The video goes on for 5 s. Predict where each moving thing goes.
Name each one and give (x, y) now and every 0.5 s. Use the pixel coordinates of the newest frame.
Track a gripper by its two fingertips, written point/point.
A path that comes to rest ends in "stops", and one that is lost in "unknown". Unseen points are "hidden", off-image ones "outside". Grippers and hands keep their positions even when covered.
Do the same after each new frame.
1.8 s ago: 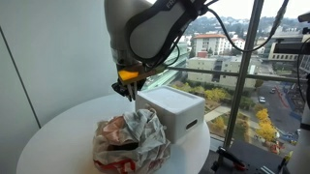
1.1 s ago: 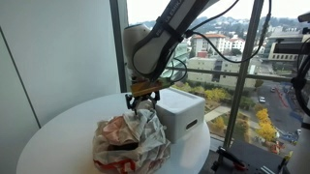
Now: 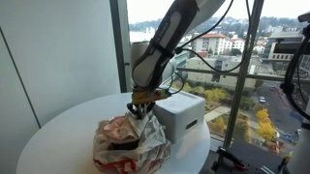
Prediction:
white cloth towel: (138, 125) (136, 123) (129, 112) (113, 110) (116, 114) (123, 127) (126, 140) (134, 145) stops
white and red plastic bag: (132, 146) (132, 146) (132, 146) (132, 146) (132, 146) (132, 146) (132, 146) (133, 140) stops
pink cloth: (118, 130) (119, 130) (121, 131) (126, 130) (127, 132) (128, 133) hidden hidden hidden hidden hidden
gripper: (143, 119)/(140, 120) (139, 117)/(138, 117) (132, 97)/(130, 98) (106, 90)/(104, 91) (109, 93)/(106, 93) (124, 110)/(122, 111) (130, 133)/(128, 134) (137, 140)/(136, 142) (137, 135)/(131, 140) (133, 126)/(118, 140) (116, 134)/(100, 154)

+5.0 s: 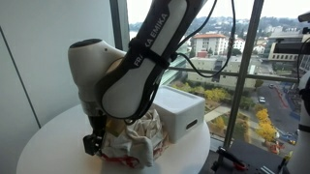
white cloth towel: (134, 144) (134, 144) (134, 144) (134, 144) (135, 143) (135, 143) (135, 143) (136, 143) (137, 143) (133, 140) (127, 145)
white and red plastic bag: (133, 139) (133, 139) (134, 139) (134, 139) (136, 139) (136, 139) (135, 139) (134, 139) (132, 139) (127, 140) (123, 144)
gripper: (116, 134)/(100, 154) (107, 138)/(92, 157) (112, 145)/(98, 163) (114, 146)/(101, 162) (119, 145)/(106, 161) (116, 151)/(110, 158) (114, 154)/(112, 155) (110, 157)/(108, 158) (109, 152)/(106, 152) (98, 140)/(96, 139) (96, 127)/(93, 126)

